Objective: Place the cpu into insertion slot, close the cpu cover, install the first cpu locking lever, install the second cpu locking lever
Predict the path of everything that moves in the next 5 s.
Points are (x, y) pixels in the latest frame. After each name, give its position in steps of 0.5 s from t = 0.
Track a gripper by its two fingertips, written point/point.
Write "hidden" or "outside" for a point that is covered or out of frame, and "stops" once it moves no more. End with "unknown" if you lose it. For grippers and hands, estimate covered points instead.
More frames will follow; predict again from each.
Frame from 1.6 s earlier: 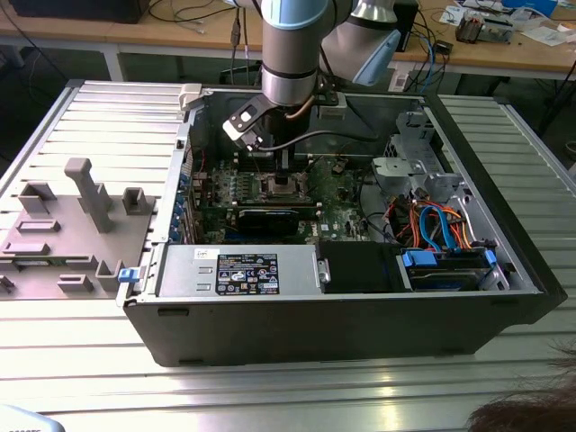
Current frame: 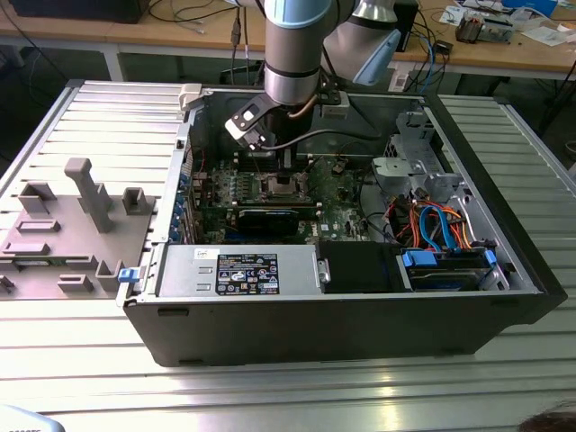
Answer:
gripper: (283, 182)/(283, 182) (283, 181)/(283, 181) (283, 180)/(283, 179) (284, 176)/(284, 176) (284, 174)/(284, 173) (284, 172)/(284, 171) (284, 169)/(284, 169) (285, 165)/(285, 165) (285, 162)/(285, 161) stops

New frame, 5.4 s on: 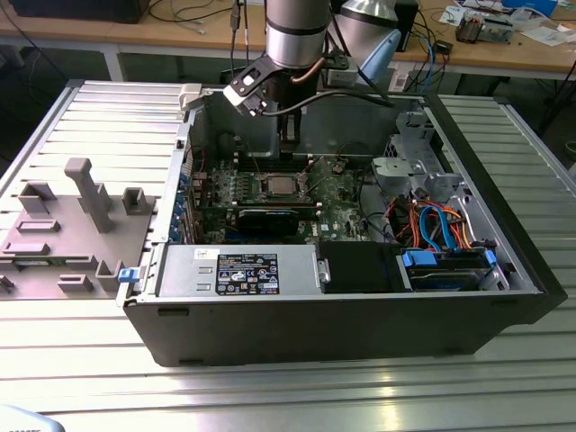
gripper: (285, 160)/(285, 160) (288, 160)/(288, 160) (292, 160)/(292, 160) (295, 160)/(295, 160) (298, 160)/(298, 160) (301, 160)/(301, 160) (304, 160)/(304, 160) (306, 160)/(306, 160) (309, 160)/(309, 160) (312, 160)/(312, 160) (314, 160)/(314, 160)

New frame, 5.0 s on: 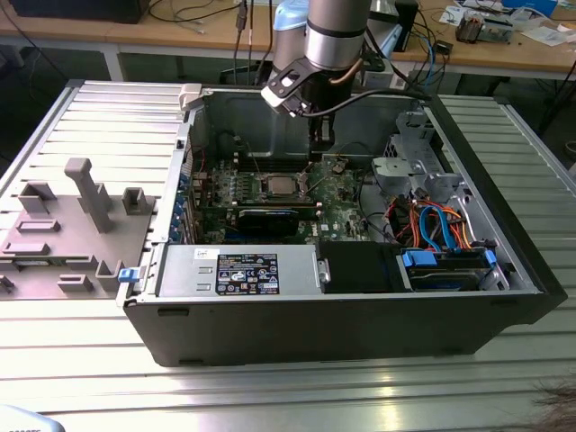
gripper: (314, 160)/(314, 160) (316, 160)/(316, 160) (320, 160)/(320, 160) (323, 160)/(323, 160) (325, 161)/(325, 160) (327, 161)/(327, 160) (329, 161)/(329, 160) (331, 161)/(331, 160) (333, 161)/(333, 160) stops

